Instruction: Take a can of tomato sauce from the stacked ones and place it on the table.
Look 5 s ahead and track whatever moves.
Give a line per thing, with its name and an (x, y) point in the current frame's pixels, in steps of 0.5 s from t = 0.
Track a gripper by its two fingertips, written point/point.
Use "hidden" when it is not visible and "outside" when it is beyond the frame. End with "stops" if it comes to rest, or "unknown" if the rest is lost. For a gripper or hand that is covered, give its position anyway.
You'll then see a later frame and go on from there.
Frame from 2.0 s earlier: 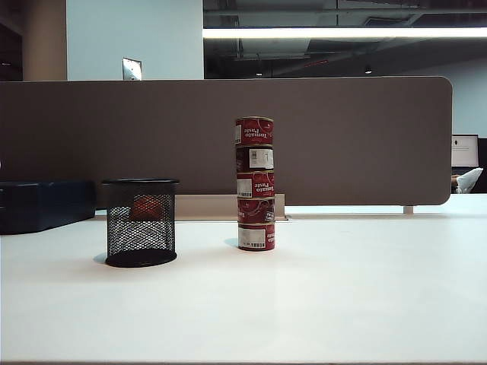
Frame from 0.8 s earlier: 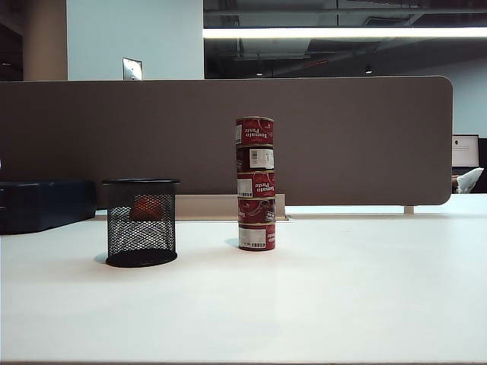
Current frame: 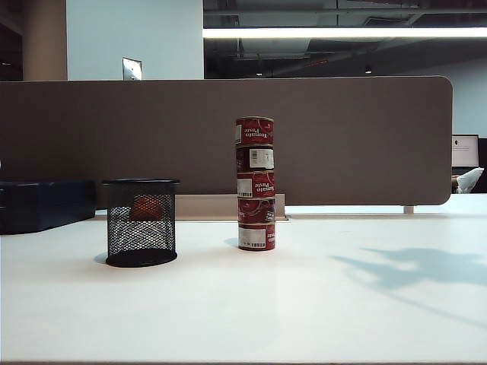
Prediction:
red tomato paste can: (254, 131) (254, 131) (254, 131) (254, 131) (254, 131) (254, 131) (254, 131) (255, 130) (257, 128) (258, 127) (257, 109)
robot's right gripper: outside outside/(316, 21) (239, 55)/(282, 90) (231, 98)/(274, 125) (233, 109)/(277, 132) (231, 122)/(275, 145) (229, 125)/(273, 147) (235, 128)/(268, 144) (236, 126)/(266, 141) (237, 126)/(267, 141) (237, 106)/(267, 122)

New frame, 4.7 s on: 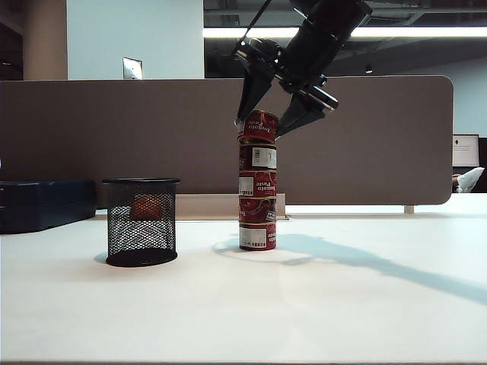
red tomato paste can: (258, 125) (256, 100) (269, 72) (319, 65) (358, 32) (394, 33) (422, 98) (440, 181) (446, 219) (449, 244) (452, 256)
robot's right gripper: (238, 123)/(268, 139) (235, 90)/(264, 106) (245, 58)/(274, 74) (299, 64)/(329, 75) (337, 29)/(369, 37) (374, 22)/(411, 29) (395, 89)/(436, 95) (407, 176)/(450, 181) (418, 208)/(462, 212) (424, 234)/(469, 239) (422, 248)/(476, 256)

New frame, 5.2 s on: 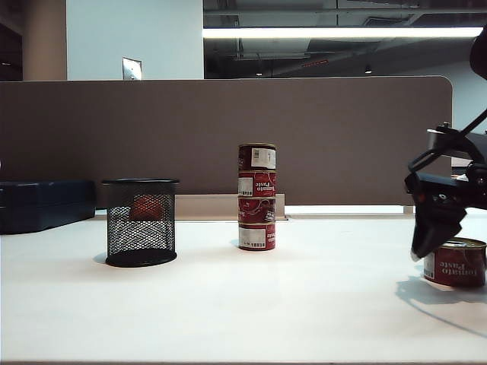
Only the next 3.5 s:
robot's right gripper: (415, 251)/outside (409, 189)/(484, 204) (469, 100)/(485, 101) outside outside outside outside outside

